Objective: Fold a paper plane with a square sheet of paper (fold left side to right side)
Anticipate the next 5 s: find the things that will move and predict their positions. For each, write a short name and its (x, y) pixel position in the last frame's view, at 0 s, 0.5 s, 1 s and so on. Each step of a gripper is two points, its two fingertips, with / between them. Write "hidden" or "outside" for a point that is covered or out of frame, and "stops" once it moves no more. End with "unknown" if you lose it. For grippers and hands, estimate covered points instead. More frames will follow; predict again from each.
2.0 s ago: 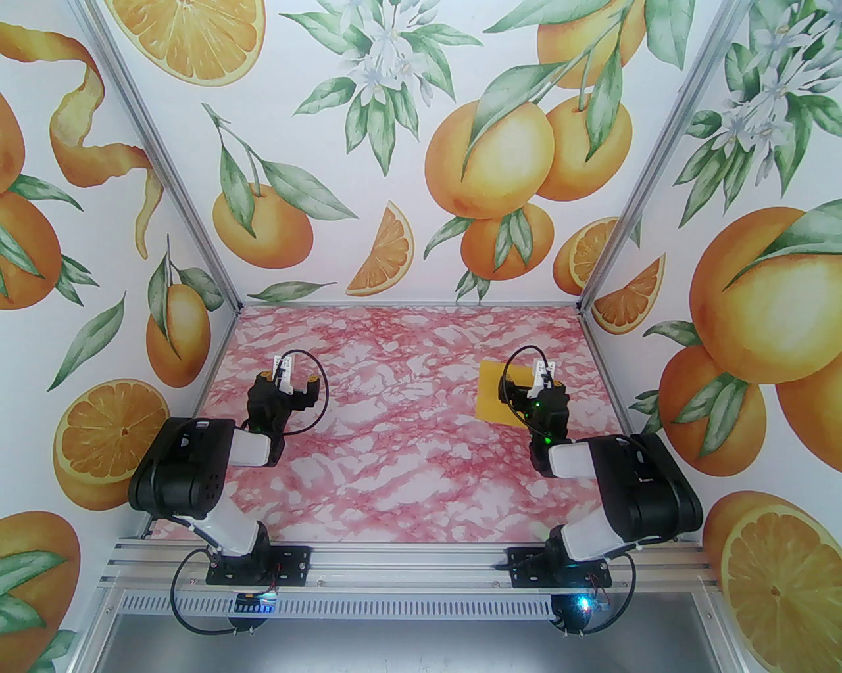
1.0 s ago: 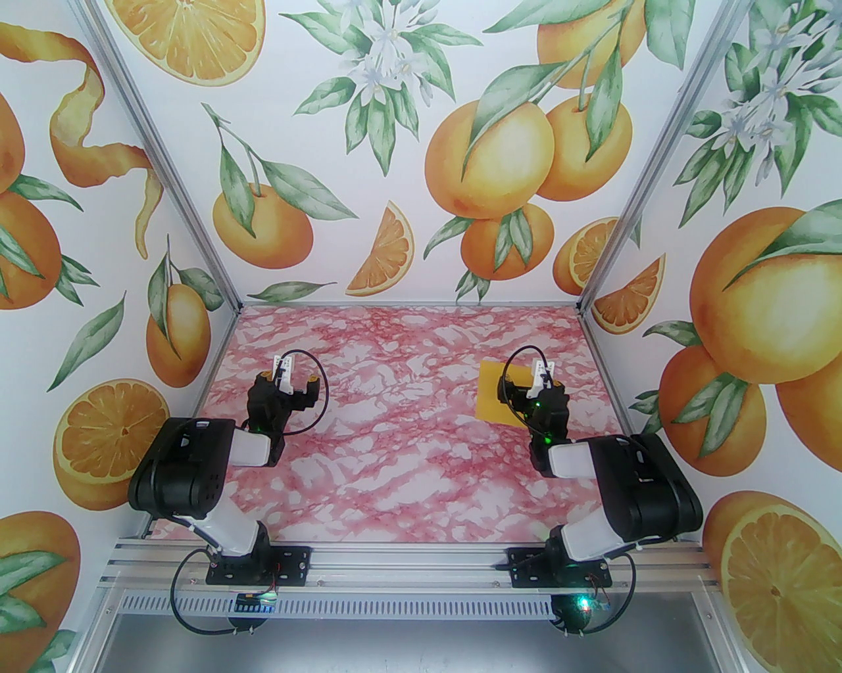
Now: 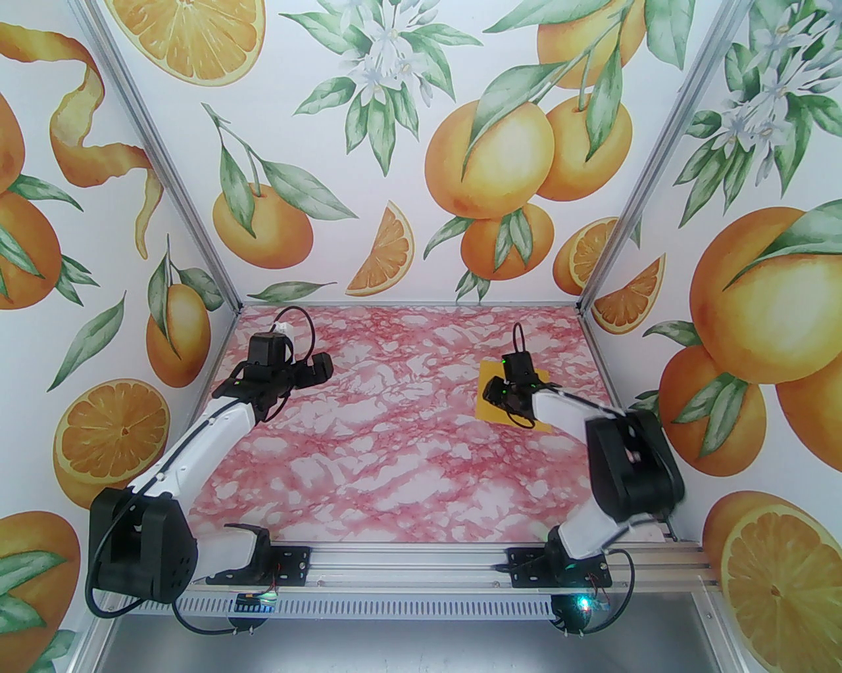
yellow square paper: (514, 396) (495, 394) (470, 396) (444, 398) (418, 400) (416, 400) (412, 401) (413, 400) (414, 398) (421, 398) (422, 398)
left gripper: (276, 325)/(291, 325) (272, 327)/(288, 327) (303, 346)/(314, 348) (336, 365)/(343, 370) (368, 385)/(371, 392) (375, 384)/(377, 389) (383, 383)/(384, 386) (380, 369)/(382, 372) (379, 352)/(382, 355) (396, 356)/(399, 359) (397, 356)/(400, 359)
right gripper: (508, 384)/(509, 380) (474, 383)/(475, 380) (466, 381)/(467, 379) (458, 380)/(459, 377) (450, 379)/(451, 376) (444, 381)/(445, 379) (437, 385)/(438, 382) (435, 385)/(437, 383) (435, 385)/(437, 383) (438, 381)/(439, 379) (449, 364)/(454, 358)

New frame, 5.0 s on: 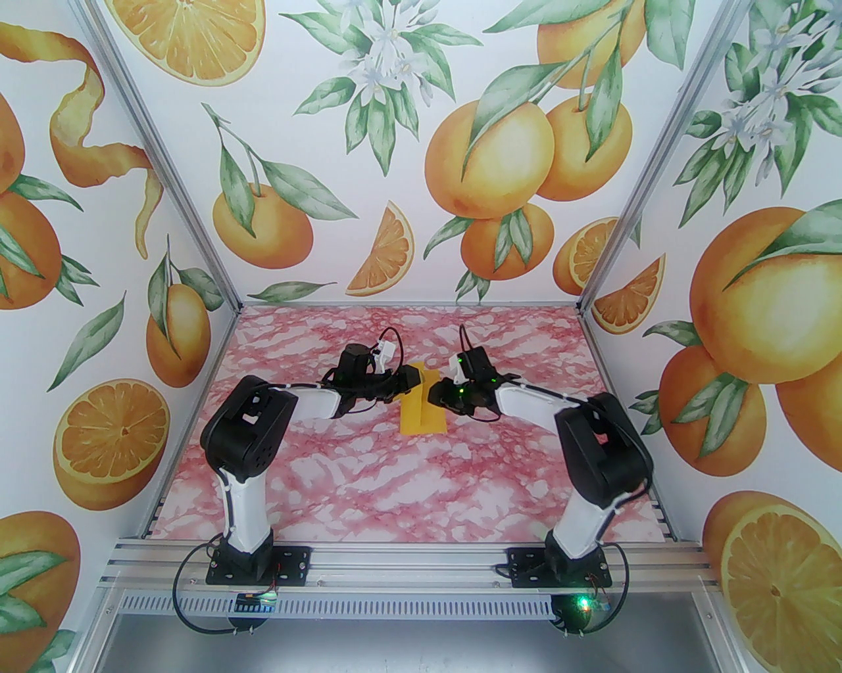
left gripper: (397, 356)/(400, 359) (397, 356)/(400, 359) (397, 356)/(400, 359) (403, 365)/(405, 367) (409, 373)/(410, 376) (414, 380)/(415, 383) stops
right gripper: (449, 364)/(454, 357) (443, 360)/(449, 354) (443, 360)/(449, 354) (449, 362)/(454, 355) (455, 363)/(460, 356) (459, 364)/(464, 357) (459, 362)/(464, 356) (459, 360)/(464, 355) (463, 358)/(469, 353) (472, 352)/(477, 347) (472, 352)/(477, 347)

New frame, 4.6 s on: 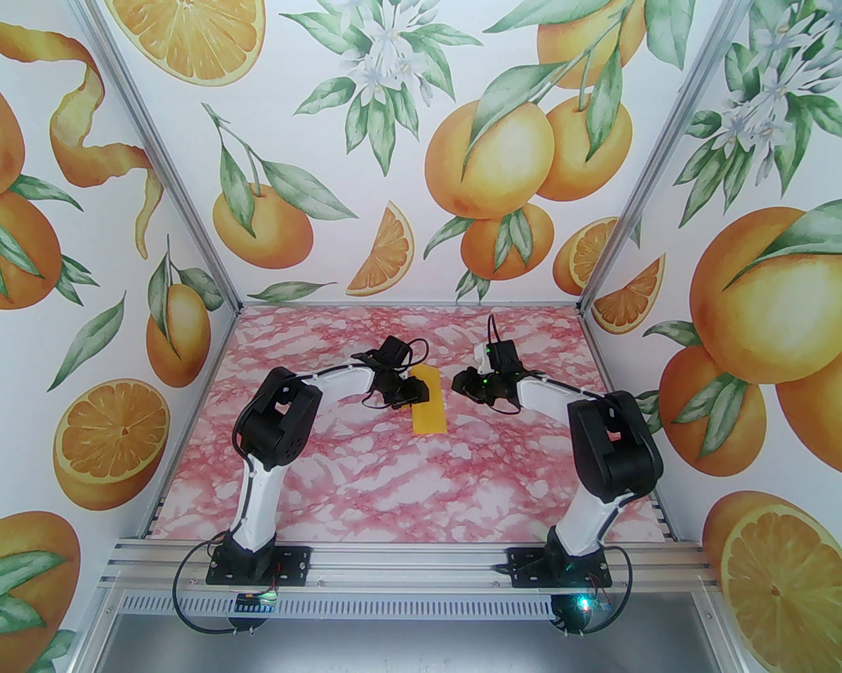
right gripper: (474, 351)/(479, 346) (472, 352)/(477, 347) (470, 354)/(475, 348) (466, 356)/(471, 351) (455, 359)/(459, 354) (451, 362)/(454, 357) stops

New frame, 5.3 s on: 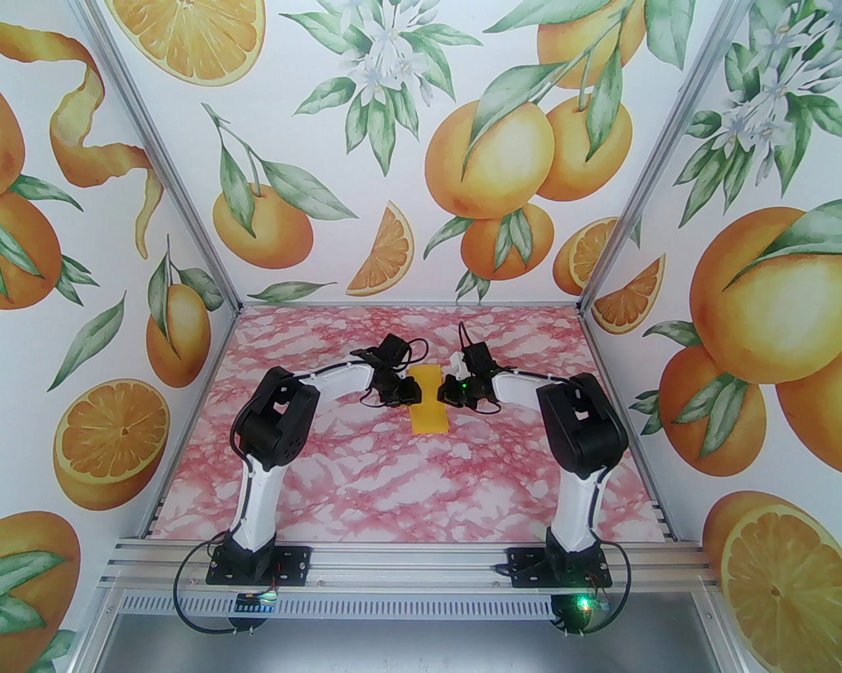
left gripper: (409, 388)/(410, 390) (409, 389)/(410, 392) (410, 400)/(412, 403) (409, 405)/(411, 408) (407, 400)/(408, 402) (406, 388)/(407, 391) (404, 375)/(406, 377) stops

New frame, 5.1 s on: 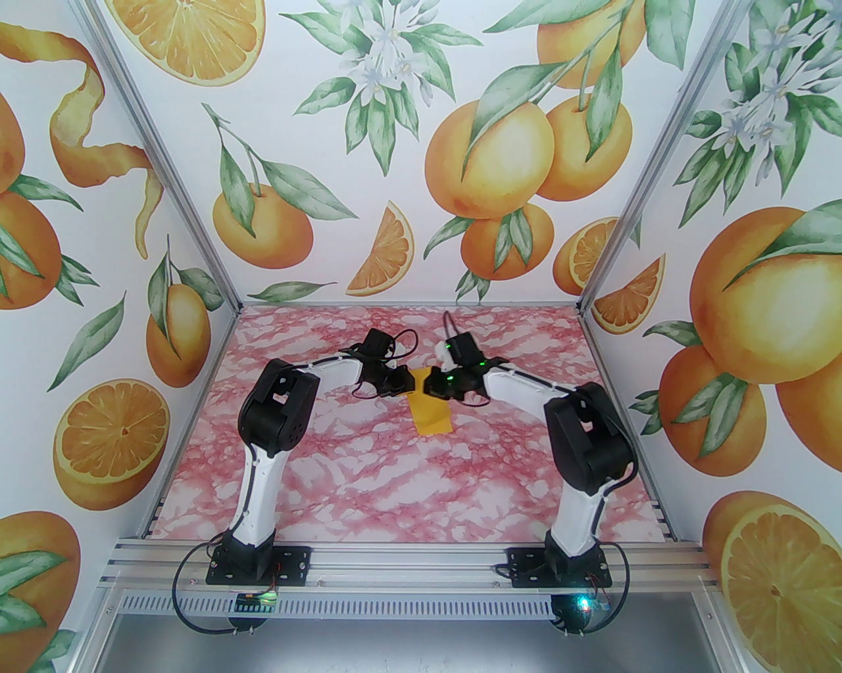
left gripper: (405, 376)/(407, 379) (405, 376)/(407, 379) (405, 376)/(407, 379) (405, 376)/(407, 379) (405, 376)/(407, 379) (405, 376)/(407, 379) (405, 376)/(407, 379) (405, 373)/(407, 376) (404, 363)/(406, 366) (403, 356)/(405, 359) (405, 368)/(406, 371)
right gripper: (435, 352)/(438, 348) (417, 369)/(420, 365) (420, 375)/(423, 371) (423, 383)/(426, 379) (426, 394)/(429, 390) (426, 377)/(429, 373) (427, 380)/(430, 376) (428, 381)/(430, 377) (428, 381)/(430, 377) (431, 380)/(434, 376) (443, 378)/(447, 373)

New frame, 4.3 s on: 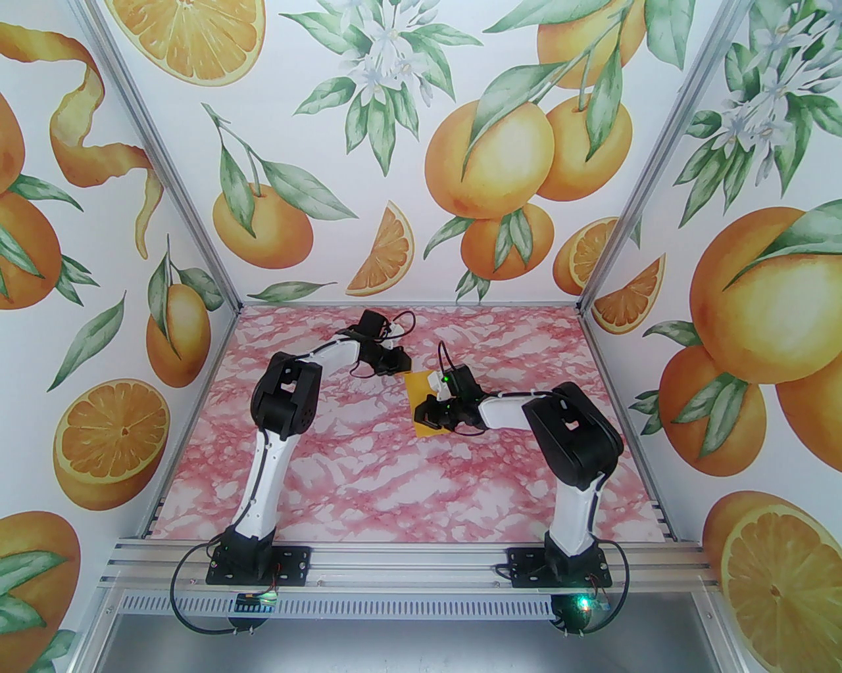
left gripper: (403, 352)/(404, 355) (404, 364)/(406, 367) (406, 376)/(408, 379) (408, 386)/(409, 389) (408, 386)/(410, 389) (409, 386)/(410, 389) (409, 386)/(410, 389) (409, 386)/(410, 389) (403, 374)/(405, 379) stops
right gripper: (428, 381)/(430, 377) (439, 379)/(443, 374) (451, 377)/(456, 371) (462, 375)/(467, 368) (461, 376)/(466, 371) (461, 378)/(465, 373) (458, 377)/(462, 373) (451, 369)/(454, 365) stops

